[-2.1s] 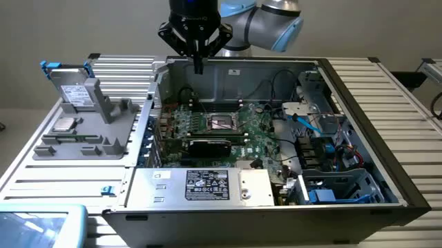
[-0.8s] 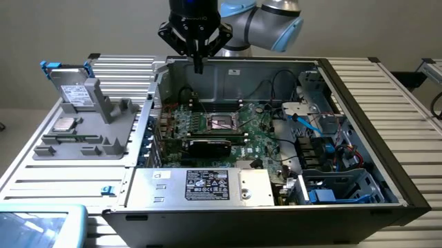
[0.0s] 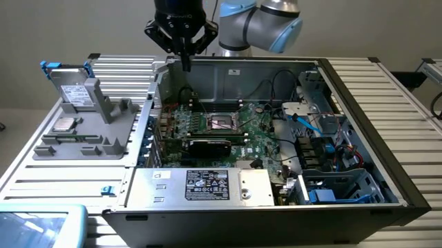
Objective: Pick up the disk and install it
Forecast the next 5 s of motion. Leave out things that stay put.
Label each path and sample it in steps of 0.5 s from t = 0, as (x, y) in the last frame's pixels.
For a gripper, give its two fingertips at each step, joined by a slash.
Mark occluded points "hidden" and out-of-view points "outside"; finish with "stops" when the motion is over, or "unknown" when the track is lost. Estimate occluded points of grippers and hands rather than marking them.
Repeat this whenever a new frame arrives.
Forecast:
gripper: (186, 70)/(186, 70) (177, 68)/(177, 68) (168, 66)/(168, 66) (159, 64)/(159, 64) (150, 63)/(150, 63) (147, 64)/(147, 64) (145, 63)/(144, 63) (143, 62)/(142, 62) (141, 63)/(141, 63) (134, 62)/(134, 62) (125, 62)/(125, 62)

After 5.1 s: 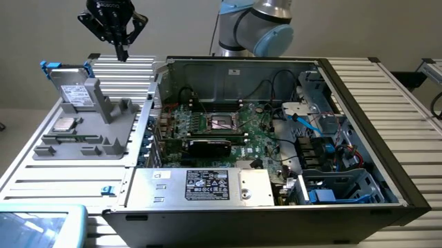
gripper: (123, 62)/(123, 62) (114, 62)/(114, 62) (105, 62)/(104, 62) (96, 62)/(96, 62) (88, 61)/(87, 61) (86, 61)/(85, 61) (87, 60)/(86, 60) (81, 59)/(81, 59) (75, 57)/(75, 57) (67, 57)/(67, 57) (59, 56)/(59, 56)

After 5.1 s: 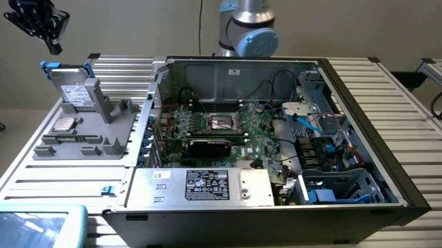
gripper: (57, 56)/(57, 56) (49, 56)/(49, 56) stops

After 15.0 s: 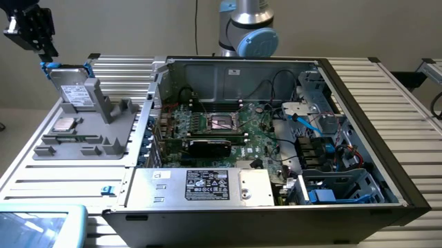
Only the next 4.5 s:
gripper: (50, 64)/(54, 60) (49, 65)/(54, 59) (48, 66)/(55, 58) (48, 68)/(56, 57) (49, 71)/(58, 61) (51, 74)/(60, 64) (53, 77)/(61, 67) (55, 80)/(63, 70) (56, 83)/(64, 73) (56, 84)/(64, 73)

